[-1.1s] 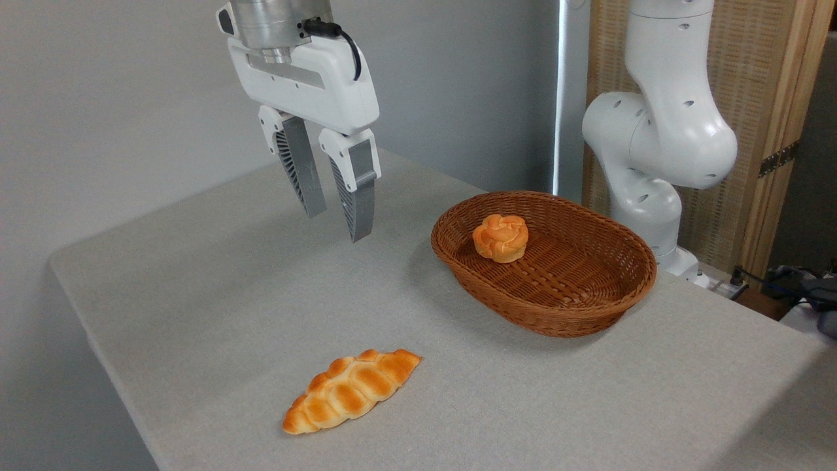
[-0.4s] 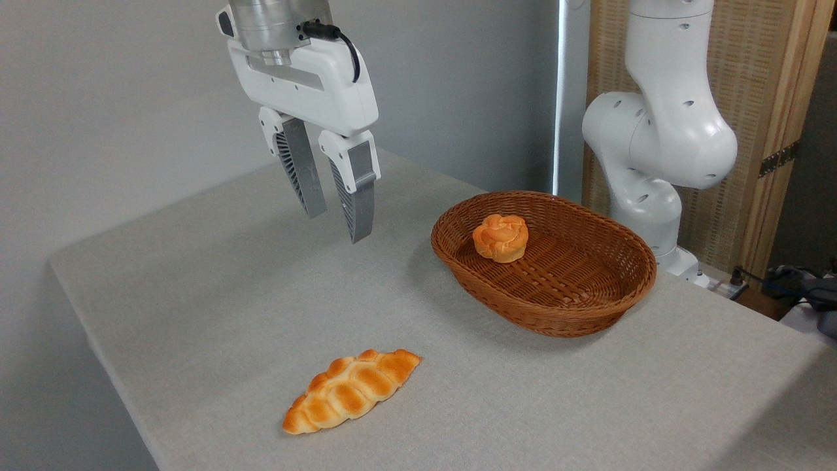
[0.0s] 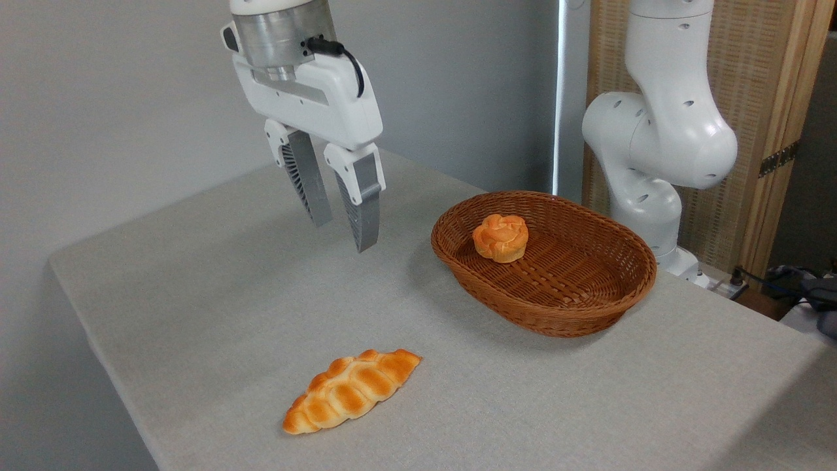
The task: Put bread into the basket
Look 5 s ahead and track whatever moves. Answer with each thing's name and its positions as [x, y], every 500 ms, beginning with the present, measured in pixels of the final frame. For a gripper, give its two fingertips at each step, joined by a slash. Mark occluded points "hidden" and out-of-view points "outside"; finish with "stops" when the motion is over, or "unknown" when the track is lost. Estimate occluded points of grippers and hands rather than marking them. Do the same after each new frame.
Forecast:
long braided bread: [351, 390] [351, 390] [351, 390] [351, 390] [351, 390] [351, 390] [351, 390] [351, 390] [349, 390] [346, 386] [369, 337]
robot gripper: [323, 224]/[368, 249] [318, 280]/[364, 310] [339, 339]/[382, 368] [344, 345]/[386, 375] [341, 357]/[382, 385] [339, 368]/[378, 394] [331, 381]/[368, 408] [333, 382]/[365, 407] [336, 385]/[362, 406] [335, 381]/[359, 398] [357, 331]/[380, 346]

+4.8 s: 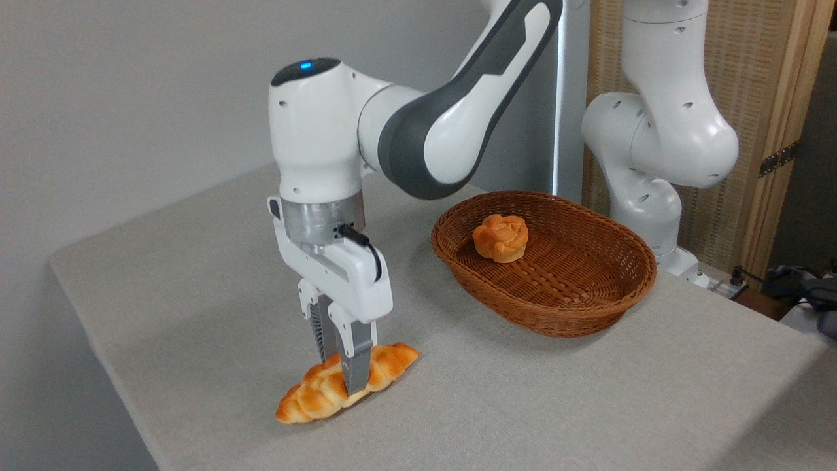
long braided bread: [345, 381] [407, 274] [491, 216] [547, 229] [551, 233] [547, 264] [549, 271] stops
robot gripper: [335, 375]/[357, 391] [393, 268]/[417, 283] [473, 209]/[498, 222] [530, 221]/[556, 235] [532, 226]/[561, 243] [530, 222]/[565, 246] [521, 217]/[557, 242] [459, 194]/[498, 221] [356, 183]/[401, 209] [331, 191]/[377, 215] [316, 196]/[362, 219]

